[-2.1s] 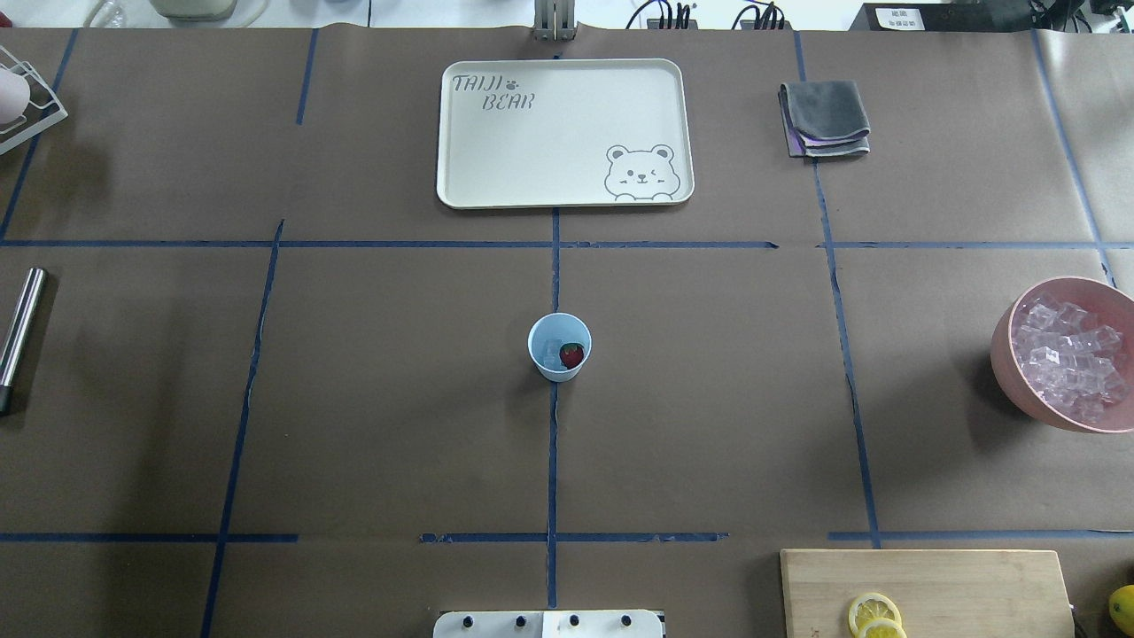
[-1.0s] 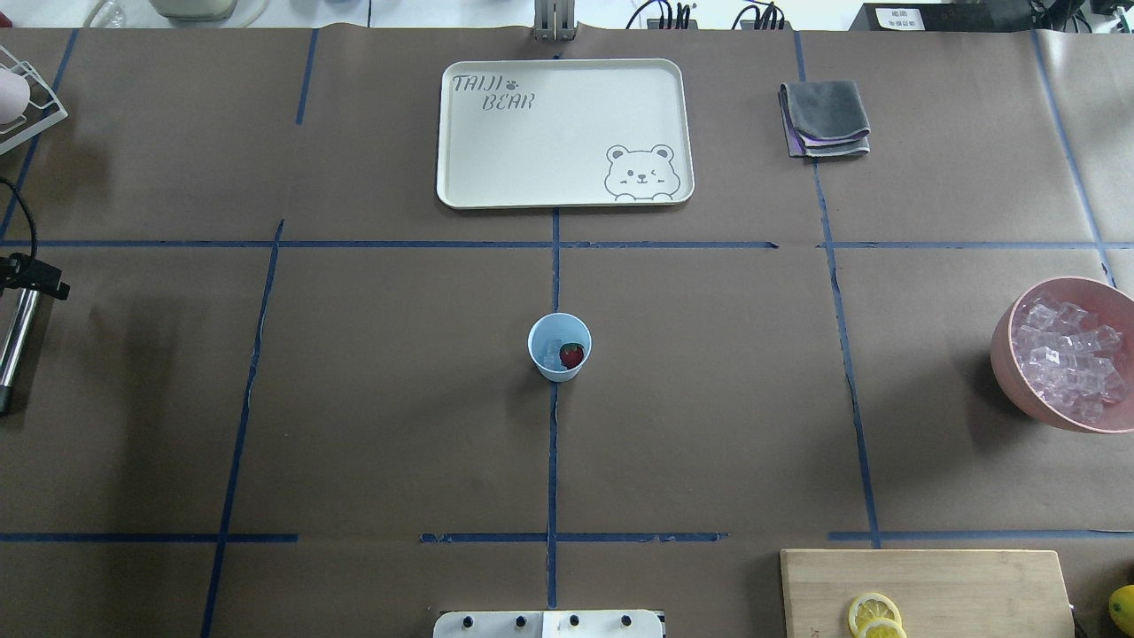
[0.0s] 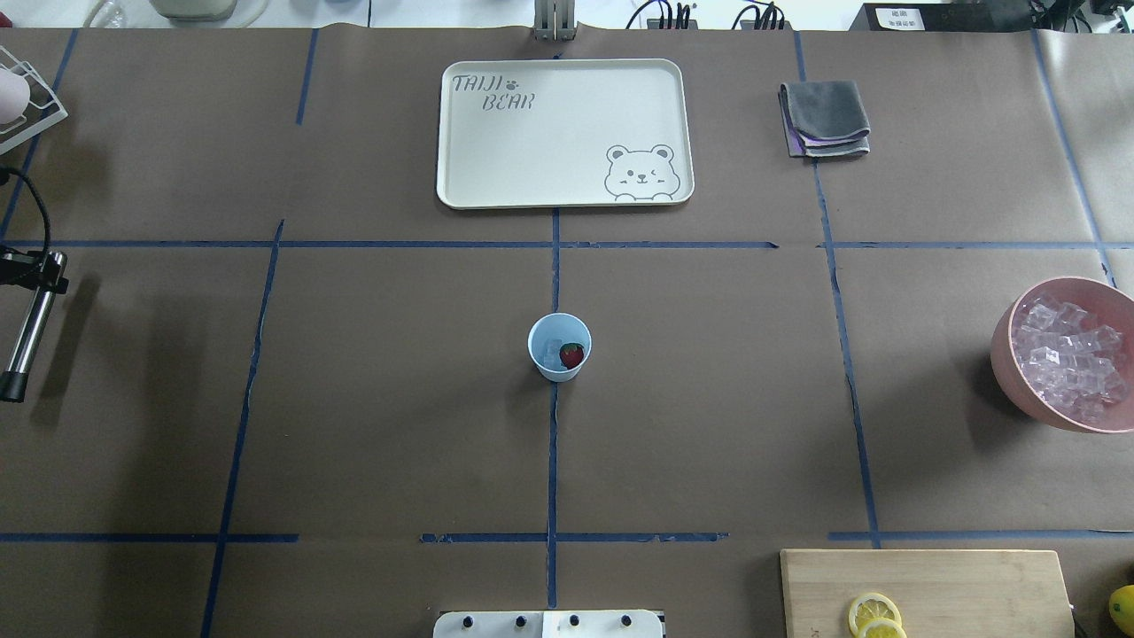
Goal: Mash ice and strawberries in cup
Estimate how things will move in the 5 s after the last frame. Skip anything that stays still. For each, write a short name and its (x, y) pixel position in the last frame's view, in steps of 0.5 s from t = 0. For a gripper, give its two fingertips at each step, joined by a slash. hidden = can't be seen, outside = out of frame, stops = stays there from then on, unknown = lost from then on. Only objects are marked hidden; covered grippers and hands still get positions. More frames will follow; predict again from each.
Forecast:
steel muddler with black tip: (35, 326) (122, 235) (223, 167) (361, 171) (497, 204) (557, 233) (565, 263) (565, 303) (570, 314) (578, 268) (576, 248)
robot's left gripper: (57, 272)/(75, 273) (132, 170)/(148, 177) (249, 101)/(260, 113) (399, 124)/(408, 144) (516, 133)/(526, 155) (575, 187)/(587, 210) (584, 226)/(595, 249) (578, 257)/(588, 278) (583, 274)/(593, 295) (594, 204)/(606, 227) (591, 156)/(608, 175)

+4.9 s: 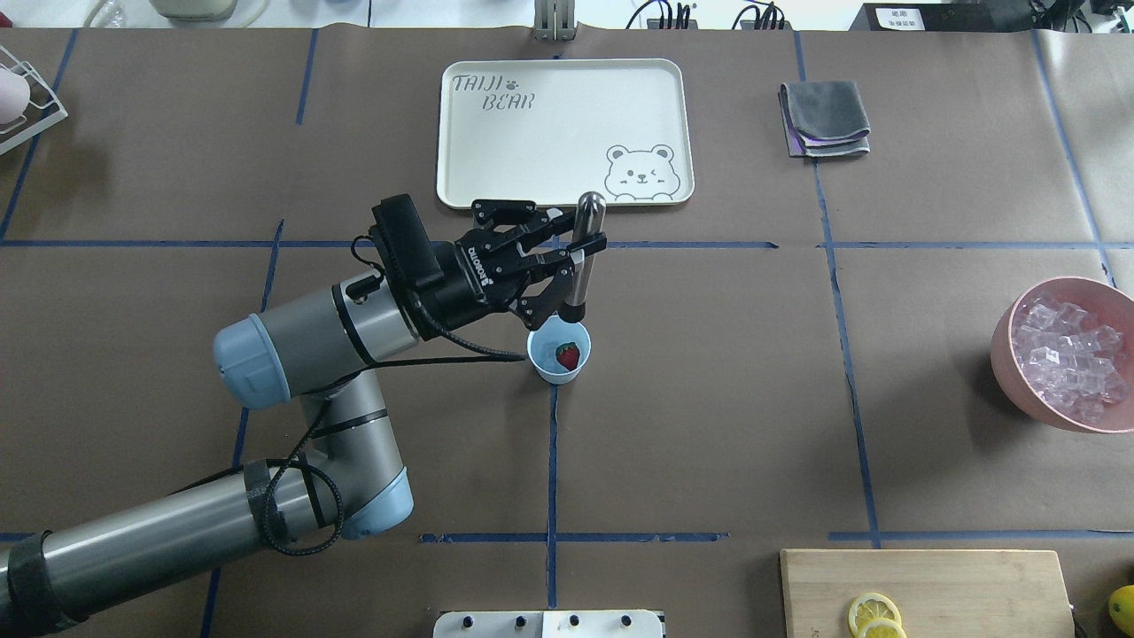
steel muddler with black tip: (581, 257) (525, 224) (312, 220) hidden hidden hidden hidden (3, 333) stops
robot's left gripper: (599, 157)/(615, 177) (527, 156)/(545, 172) (332, 156)/(352, 168) (99, 181)/(123, 187) (1, 243)/(25, 246) outside/(16, 268) outside/(15, 279) outside/(36, 281) outside outside outside

